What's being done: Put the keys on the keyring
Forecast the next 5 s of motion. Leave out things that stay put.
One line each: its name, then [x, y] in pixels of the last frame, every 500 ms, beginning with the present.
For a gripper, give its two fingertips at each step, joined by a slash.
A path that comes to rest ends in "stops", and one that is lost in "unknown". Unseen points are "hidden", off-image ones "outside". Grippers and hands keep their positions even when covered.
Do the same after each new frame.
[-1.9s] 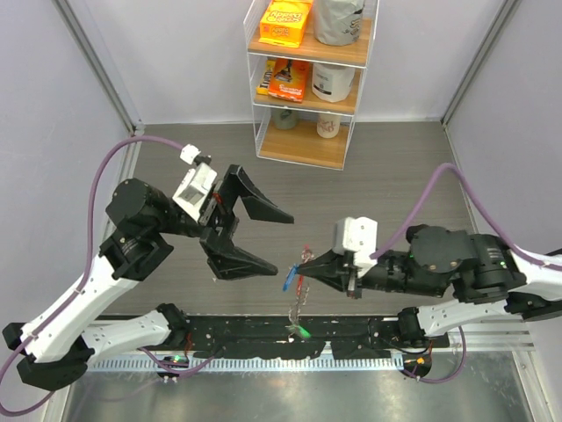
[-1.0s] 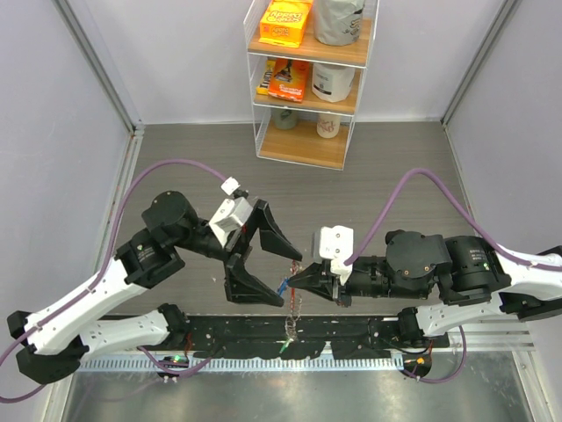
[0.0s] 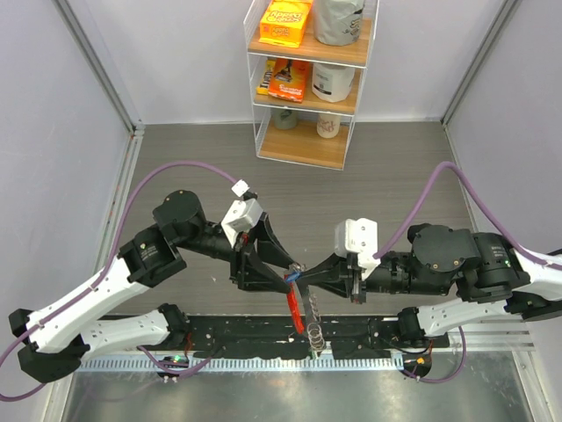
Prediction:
red-handled metal keyring holder: [304, 307] [307, 300] [298, 291] [299, 287] [299, 283] [299, 284] [301, 279] [305, 285] [304, 293] [306, 277] [333, 272]
blue-capped key: [293, 276] [293, 276] [289, 274] [289, 272] [290, 267] [293, 263] [293, 262] [290, 265] [289, 264] [299, 255] [322, 249]
green-capped key: [315, 355] [319, 351] [288, 343] [289, 337] [291, 325] [291, 323] [297, 318] [305, 331] [297, 341] [290, 330] [322, 332]
robot's left gripper: [298, 270]/[292, 289] [302, 259]/[294, 291] [288, 248]/[283, 285] [291, 247]/[286, 282] [292, 253]/[289, 278] [294, 263]/[293, 267] [294, 265]/[294, 265] [293, 269]/[293, 269] [297, 269]/[297, 270] [305, 260]/[297, 281] [274, 241]/[269, 272]
robot's right gripper: [300, 277]/[300, 277] [301, 274]/[301, 274] [299, 270]/[299, 270] [297, 268]/[298, 268] [297, 264]/[297, 264] [296, 264]/[296, 264] [303, 264]/[303, 263] [292, 271]/[292, 271] [291, 269]/[291, 268] [309, 258]/[310, 258] [332, 251]/[332, 251]

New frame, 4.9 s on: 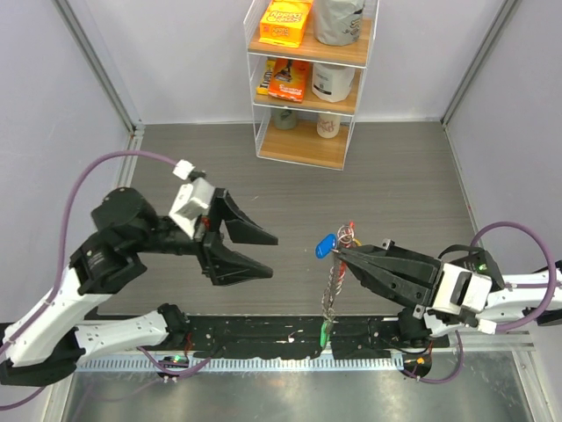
red-handled metal keyring holder: [338, 270] [311, 281] [292, 288] [291, 285] [294, 282] [294, 282] [294, 279] [296, 275] [295, 277] [293, 282] [286, 291]
blue-capped key: [327, 246] [301, 260] [281, 266] [278, 266] [277, 262] [280, 257] [285, 250] [290, 250] [293, 255] [291, 265] [285, 273]
green-capped key: [325, 333] [310, 329] [283, 335] [285, 333] [287, 330] [285, 328] [289, 325] [291, 320] [285, 322] [282, 318] [276, 325]
robot's left gripper: [278, 243]/[274, 271] [281, 245]/[271, 279] [286, 251]/[275, 281] [282, 256]/[274, 279] [290, 256]/[283, 274] [289, 260]/[287, 267] [290, 258]/[290, 258] [292, 260]/[292, 261] [294, 265]/[294, 265] [291, 274]/[291, 274] [284, 283]/[284, 283]
robot's right gripper: [334, 251]/[334, 250] [307, 260]/[307, 260] [285, 269]/[285, 268] [289, 259]/[289, 259] [287, 256]/[287, 256] [287, 255]/[287, 255] [287, 251]/[287, 251] [294, 263]/[297, 246] [331, 258]/[334, 233] [306, 287]/[306, 268] [292, 294]/[291, 277]

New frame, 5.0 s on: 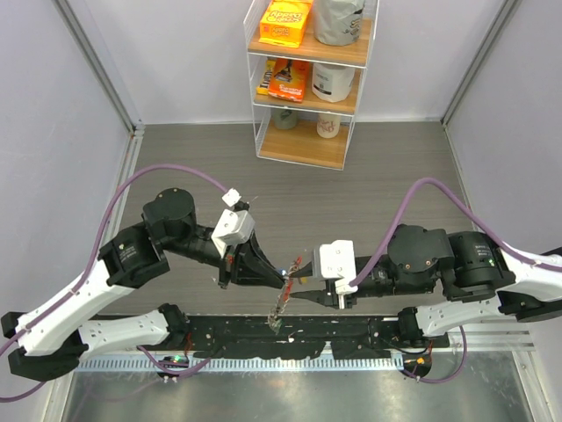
red-handled metal keyring holder: [285, 292] [280, 299] [279, 299] [278, 298] [271, 296] [279, 292] [292, 288] [294, 284] [293, 282] [296, 269] [306, 252]
blue-capped key: [284, 273] [279, 276] [279, 277] [277, 274] [273, 274] [276, 271] [282, 270] hidden hidden [292, 249] [300, 242]
green-capped key: [276, 326] [269, 330] [268, 329] [264, 327] [248, 334] [269, 331] [292, 327] [289, 326] [284, 322] [288, 318] [307, 298]
robot's left gripper: [284, 284]/[284, 284] [279, 287]/[279, 288] [279, 288]/[279, 288] [279, 286]/[279, 286] [276, 285]/[276, 286] [277, 281]/[277, 282] [280, 266]/[278, 280] [288, 264]/[285, 279] [290, 264]/[288, 277] stops
robot's right gripper: [292, 293]/[291, 276] [282, 287]/[282, 271] [277, 284]/[277, 273] [276, 287]/[275, 278] [275, 280]/[275, 280] [277, 277]/[277, 276] [289, 274]/[289, 273] [292, 265]/[292, 264] [288, 261]/[288, 261] [294, 248]/[295, 248] [309, 236]/[309, 236]

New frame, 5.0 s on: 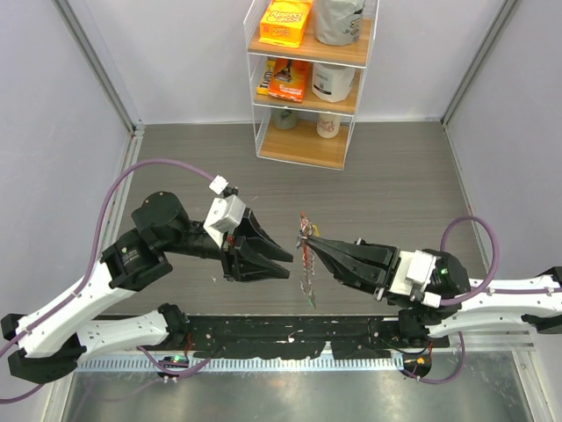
red-handled metal keyring holder: [306, 255] [308, 258] [309, 262] [310, 265] [305, 264] [306, 266] [305, 259] [304, 242] [306, 261] [312, 272] [307, 274]
blue-capped key: [299, 242] [301, 245] [302, 249] [303, 252] [299, 253] [300, 256] [298, 253] [298, 241] [302, 248] [302, 251] [284, 263]
green-capped key: [312, 302] [306, 305] [301, 308] [295, 311] [290, 308] [294, 315] [288, 300] [300, 282] [303, 296] [299, 291] hidden
robot's left gripper: [292, 260]/[290, 274] [282, 252]/[279, 268] [285, 238]/[280, 261] [301, 235]/[295, 258] [302, 238]/[295, 261] [302, 242]/[295, 265] [299, 238]/[293, 262] [260, 217]/[266, 239] [246, 218]/[260, 241] [227, 215]/[251, 245] [223, 215]/[248, 244]
robot's right gripper: [309, 237]/[309, 237] [318, 238]/[318, 237] [318, 244]/[318, 244] [318, 248]/[318, 248] [311, 248]/[311, 247] [314, 246]/[314, 246] [310, 241]/[311, 241] [308, 226]/[308, 226] [309, 243]/[309, 243] [302, 246]/[305, 244] [272, 220]/[297, 201]

